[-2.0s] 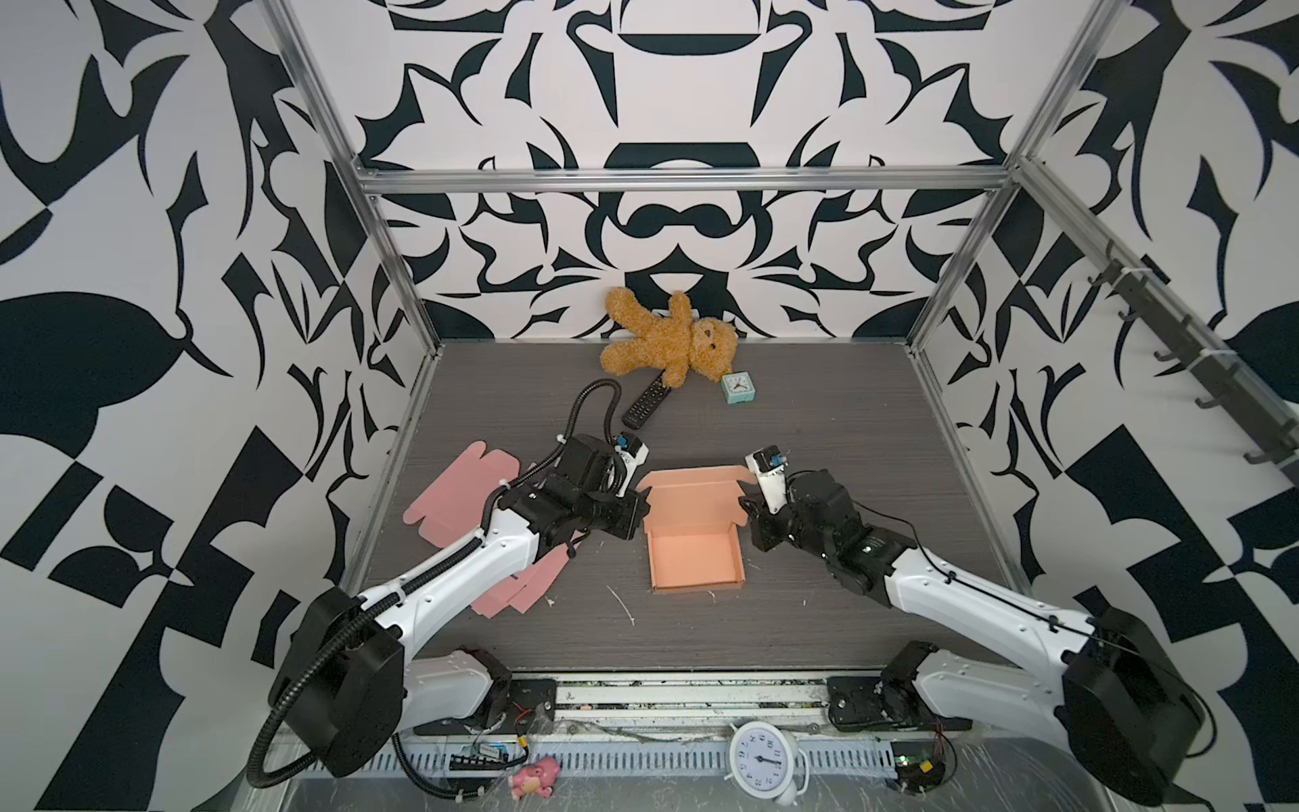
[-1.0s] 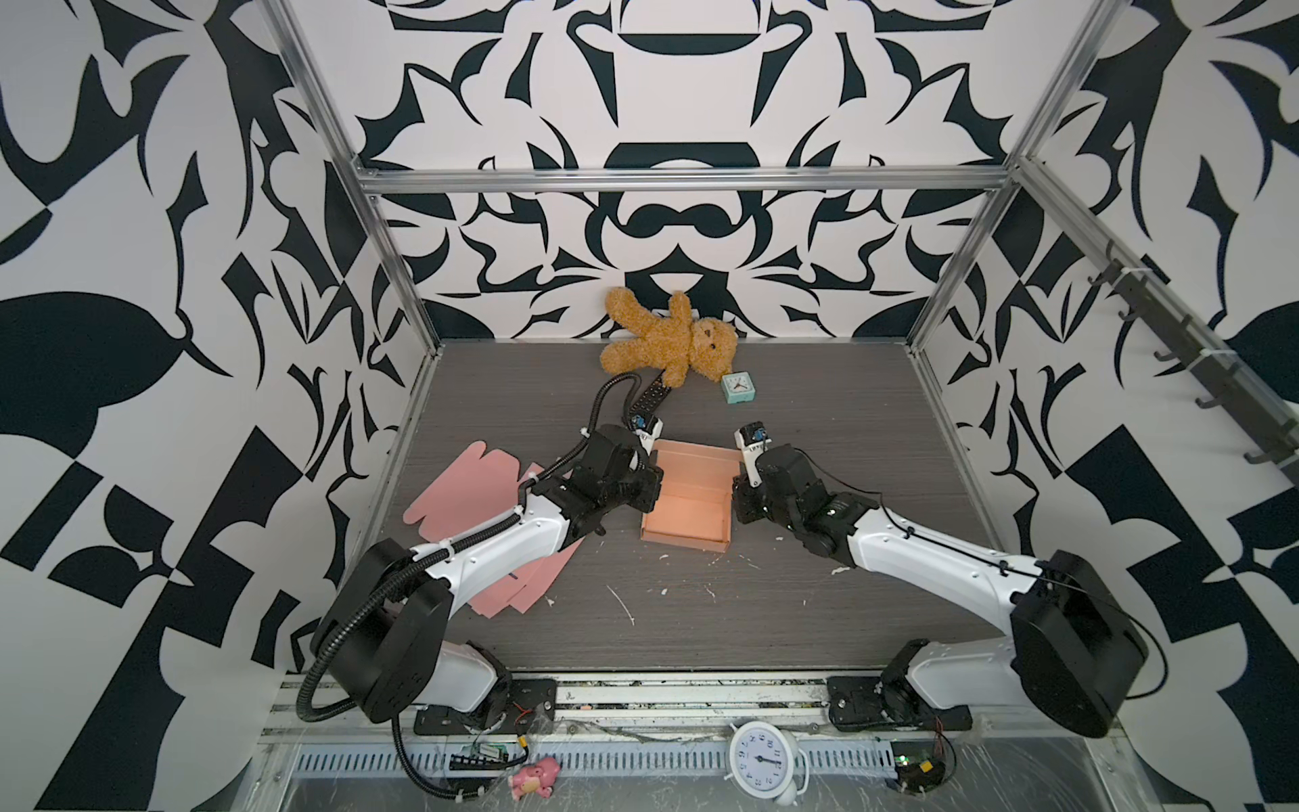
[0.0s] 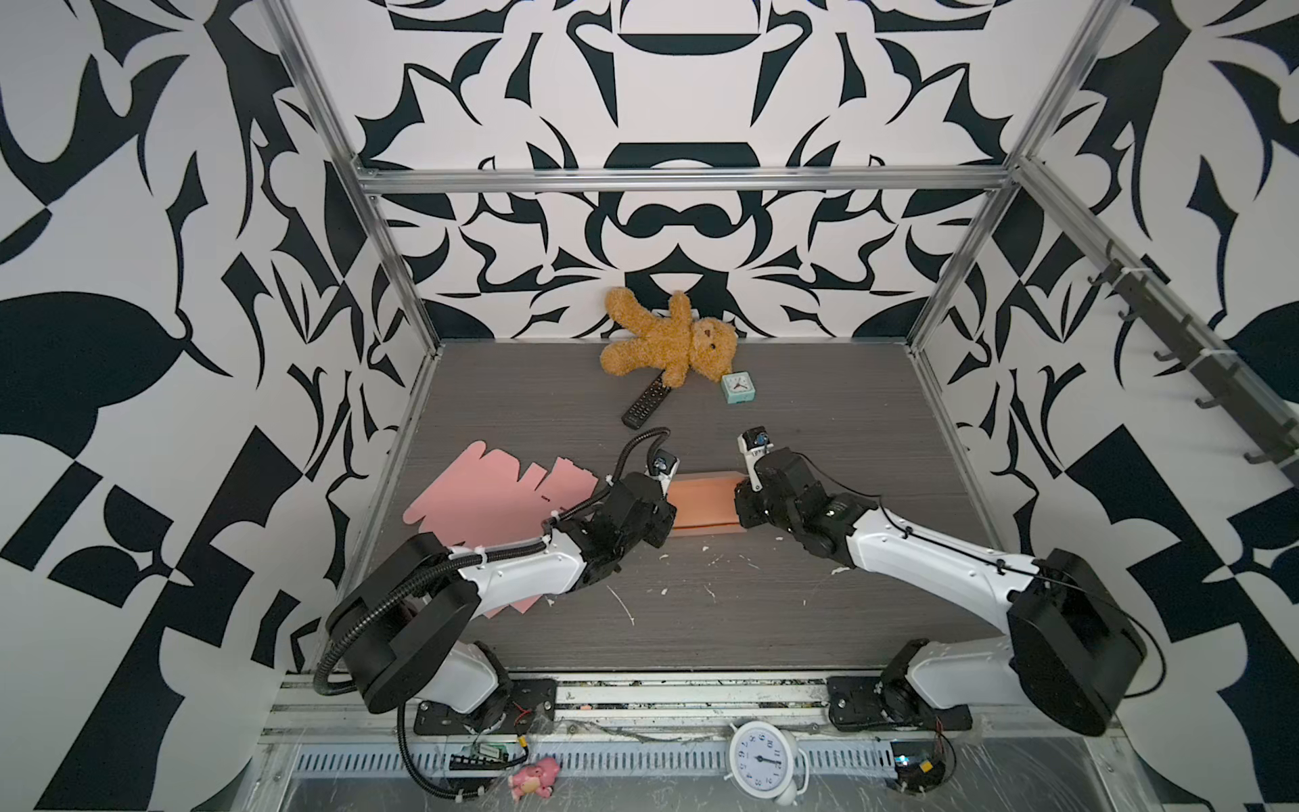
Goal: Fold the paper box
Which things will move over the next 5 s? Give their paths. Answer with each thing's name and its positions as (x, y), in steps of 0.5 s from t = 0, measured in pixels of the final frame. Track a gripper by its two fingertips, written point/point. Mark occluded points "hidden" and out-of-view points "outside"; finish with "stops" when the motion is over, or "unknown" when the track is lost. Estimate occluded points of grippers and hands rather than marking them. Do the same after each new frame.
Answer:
robot's left gripper: (663, 495)/(666, 497) (668, 502)/(671, 503) (670, 507)/(673, 509) (670, 508)/(672, 509) (669, 508)/(672, 510) (672, 509)/(675, 511) (668, 511)/(686, 523) (644, 537)/(686, 564) (640, 520)/(684, 541) (648, 498)/(680, 502) (660, 507)/(685, 510)
robot's right gripper: (737, 488)/(742, 486) (743, 506)/(749, 504) (747, 518)/(762, 514) (748, 530)/(775, 522) (744, 522)/(769, 512) (732, 481)/(761, 477) (718, 498)/(748, 494) (718, 498)/(748, 494) (721, 503)/(751, 499) stops

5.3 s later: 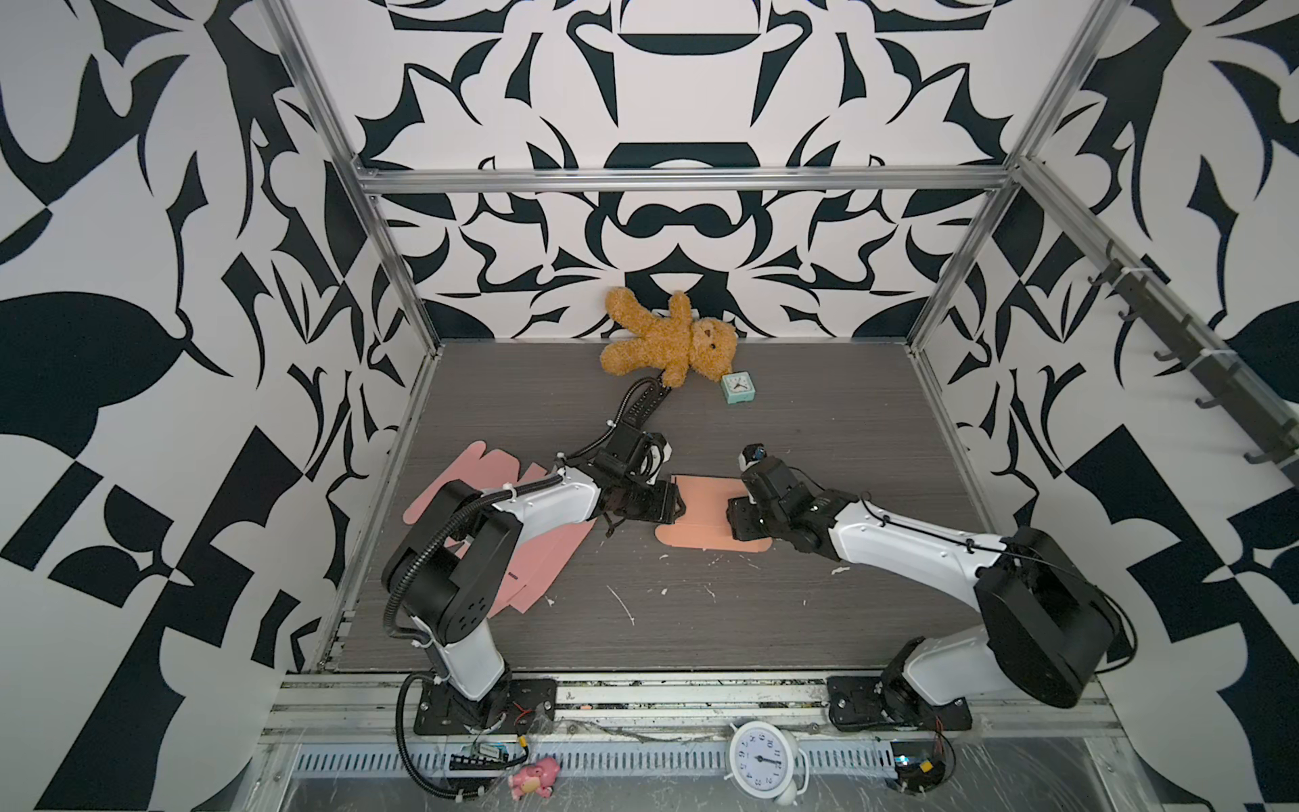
robot's left gripper: (661, 507)/(685, 510) (660, 509)/(683, 511) (658, 509)/(683, 512) (658, 514)/(687, 521) (662, 527)/(692, 534) (668, 529)/(698, 535) (669, 534)/(699, 540) (670, 541)/(699, 547) stops
robot's right gripper: (728, 515)/(757, 510) (731, 516)/(760, 511) (735, 518)/(764, 513) (745, 527)/(775, 525) (740, 541)/(769, 538) (731, 539)/(762, 537) (727, 543)/(759, 543) stops

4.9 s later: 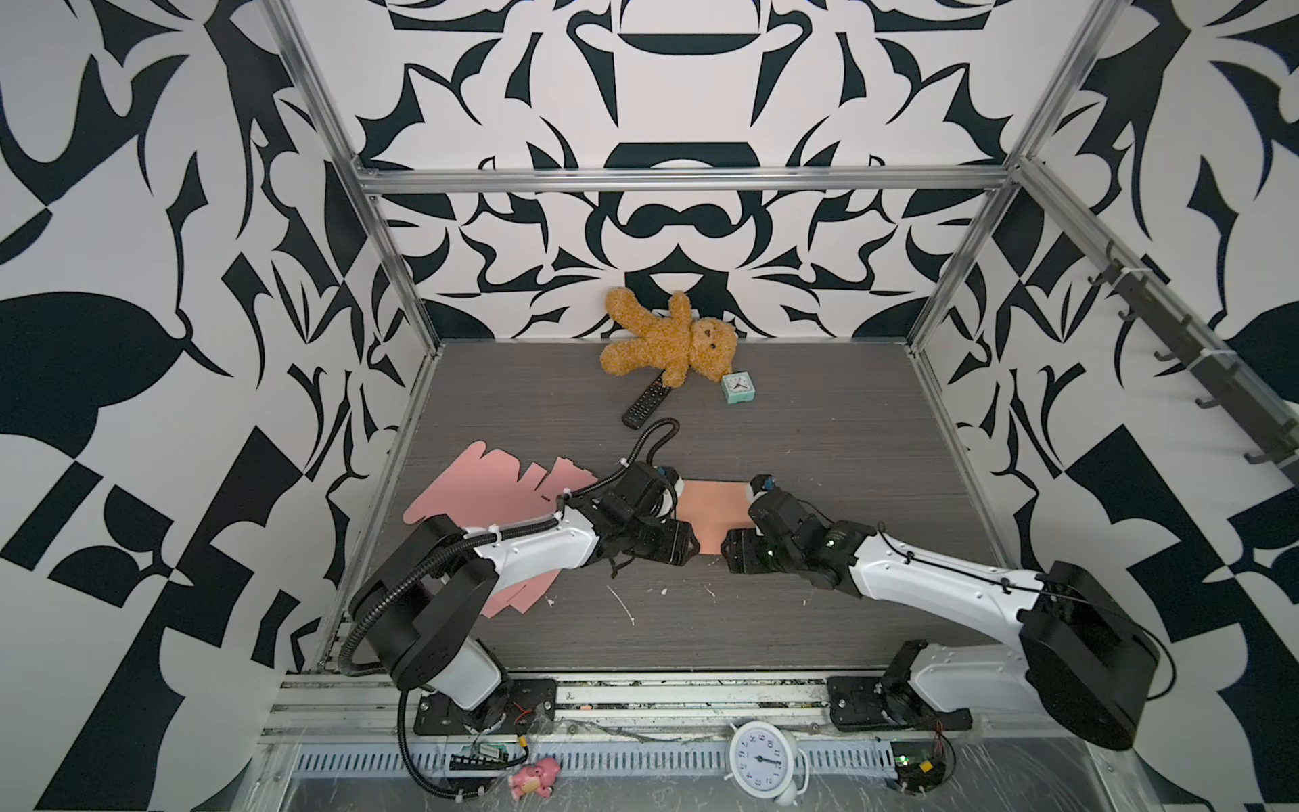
robot's left gripper: (671, 544)/(699, 550) (672, 545)/(698, 550) (672, 545)/(698, 550) (672, 543)/(699, 548) (673, 542)/(700, 547) (673, 545)/(698, 550) (673, 547)/(696, 551) (673, 547)/(696, 551) (665, 543)/(693, 550) (672, 473)/(700, 477) (682, 476)/(708, 479)

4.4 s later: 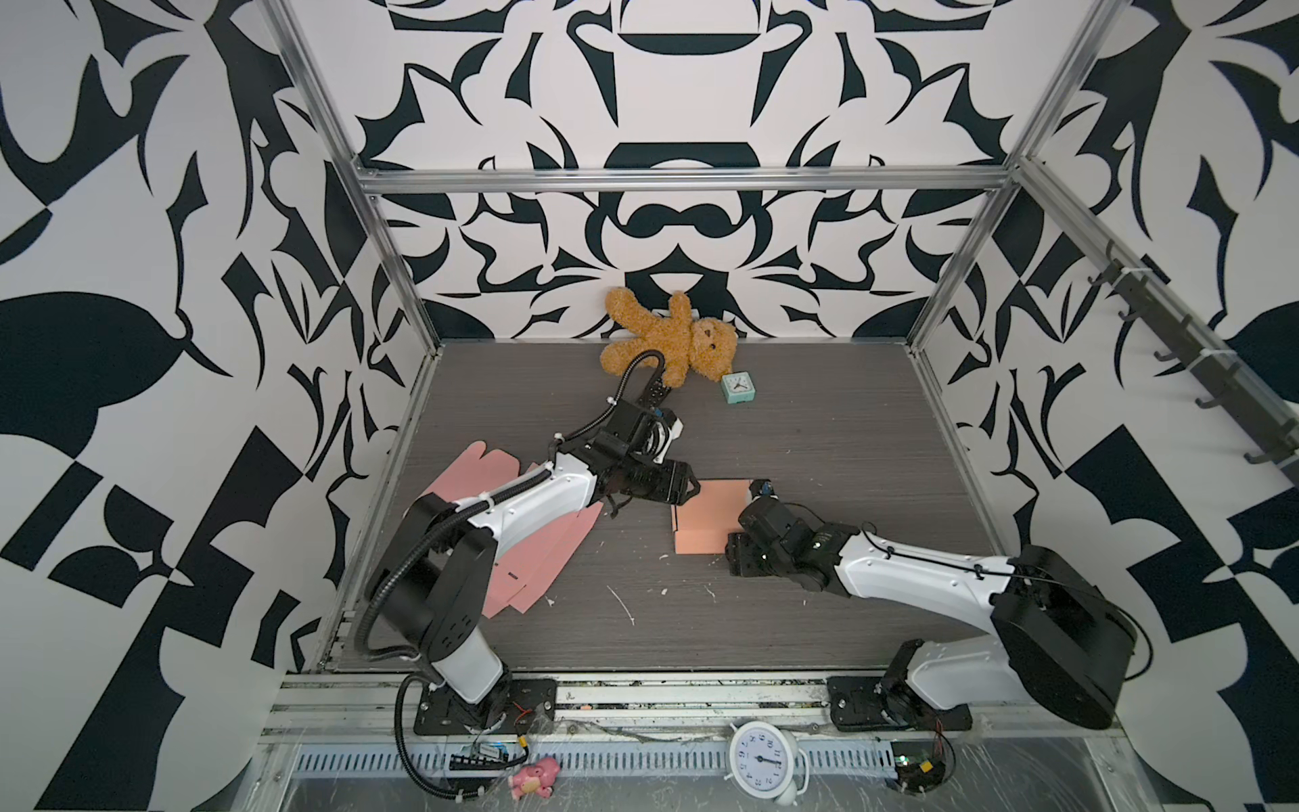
robot's left gripper: (669, 485)/(698, 489) (682, 472)/(709, 475) (684, 480)/(708, 483) (682, 489)/(705, 491) (682, 493)/(703, 495) (683, 495)/(703, 497) (676, 491)/(699, 491) (654, 484)/(681, 482) (651, 519)/(681, 521) (661, 532)/(691, 532) (667, 536)/(696, 535)
robot's right gripper: (727, 551)/(762, 549) (728, 550)/(764, 547) (734, 546)/(770, 544) (734, 545)/(769, 542) (730, 538)/(765, 535) (730, 538)/(765, 534) (730, 538)/(764, 535) (740, 545)/(775, 542) (731, 505)/(767, 501) (727, 474)/(761, 475) (716, 477)/(748, 479)

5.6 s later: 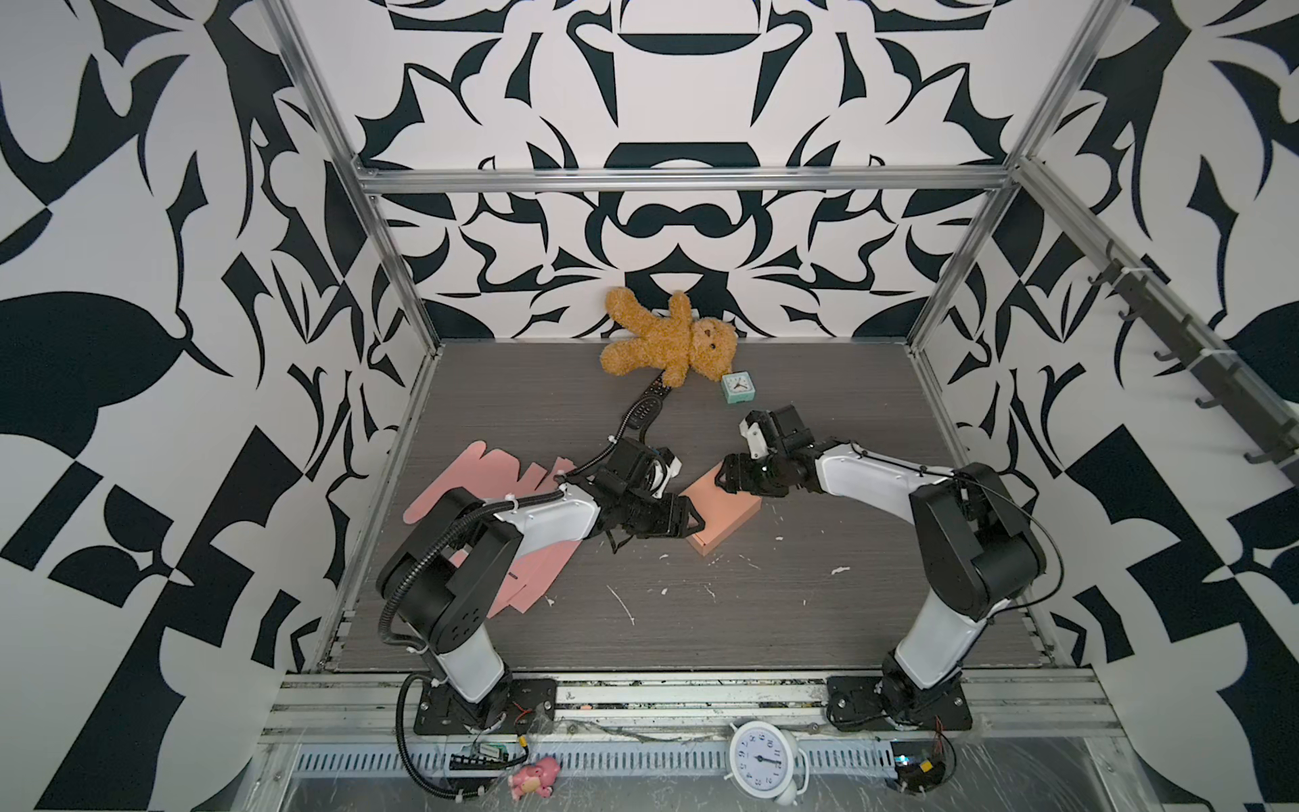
orange paper box: (718, 507) (727, 501) (731, 484) (734, 460) (735, 450) stops
robot's left gripper: (678, 527)/(704, 526) (684, 509)/(710, 508) (690, 485)/(716, 483) (696, 458)/(720, 456) (694, 452)/(717, 449) (693, 450)/(722, 445) (681, 452)/(715, 449) (654, 481)/(691, 483) (601, 505)/(640, 502) (575, 521)/(614, 512) (576, 523)/(615, 513)
robot's right gripper: (715, 481)/(746, 485) (726, 484)/(758, 488) (733, 474)/(765, 479) (737, 449)/(767, 457) (735, 439)/(766, 448) (730, 437)/(769, 449) (742, 431)/(784, 442) (755, 462)/(800, 470) (710, 512)/(757, 507) (702, 527)/(751, 521) (702, 526)/(751, 521)

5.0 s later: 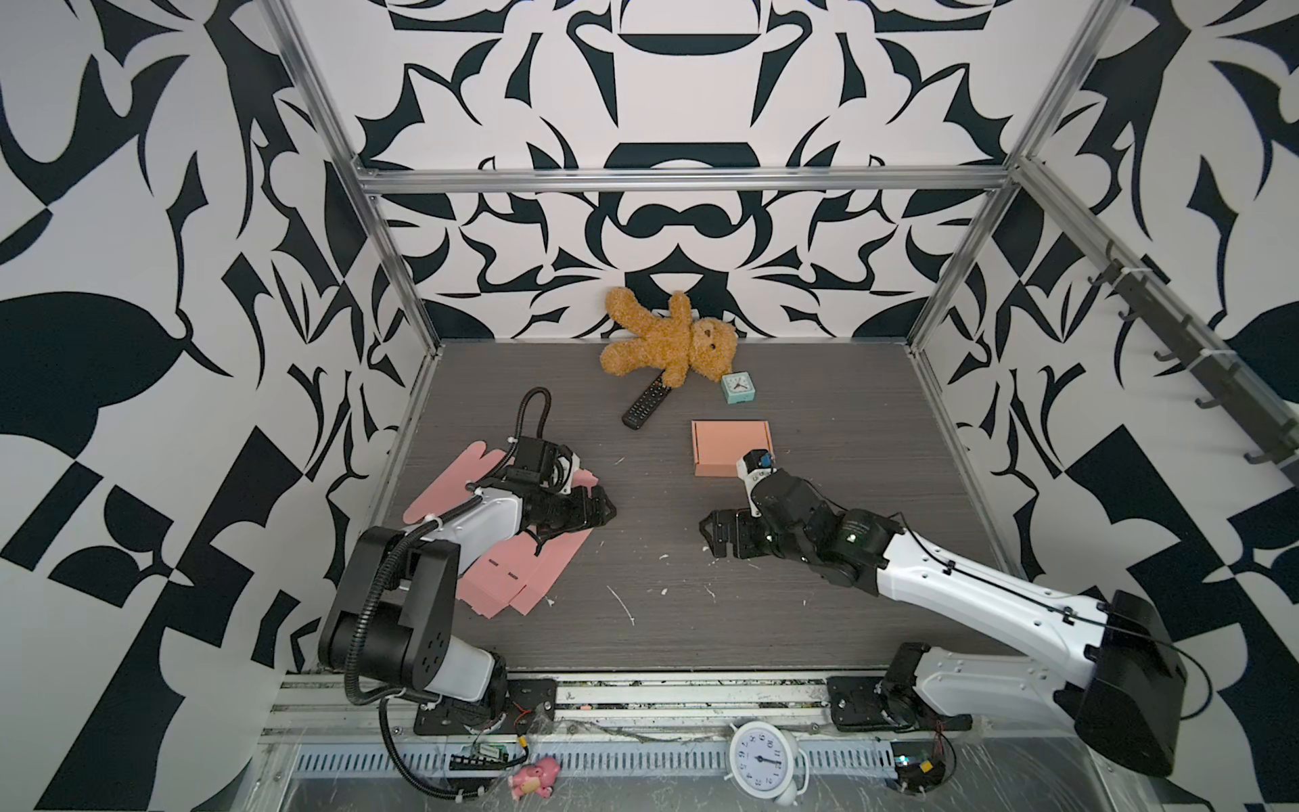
flat pink cardboard box blank: (505, 528) (522, 528) (574, 528) (588, 528) (602, 528) (605, 528) (605, 528) (606, 532) (618, 540) (636, 546) (652, 550)
robot's left gripper: (576, 523)/(615, 513) (598, 522)/(637, 514) (647, 533)/(685, 527) (672, 536)/(710, 531) (600, 510)/(640, 500) (557, 536)/(600, 521) (553, 554)/(595, 536) (562, 568)/(603, 549) (595, 585)/(638, 572) (636, 598)/(680, 590) (655, 611)/(700, 609)
robot's right gripper: (702, 526)/(751, 521) (709, 517)/(757, 512) (717, 528)/(767, 523) (733, 552)/(783, 548) (732, 557)/(781, 554) (730, 557)/(780, 554) (728, 556)/(778, 553) (719, 559)/(767, 555) (708, 558)/(755, 555) (709, 545)/(753, 545) (716, 541)/(757, 545)

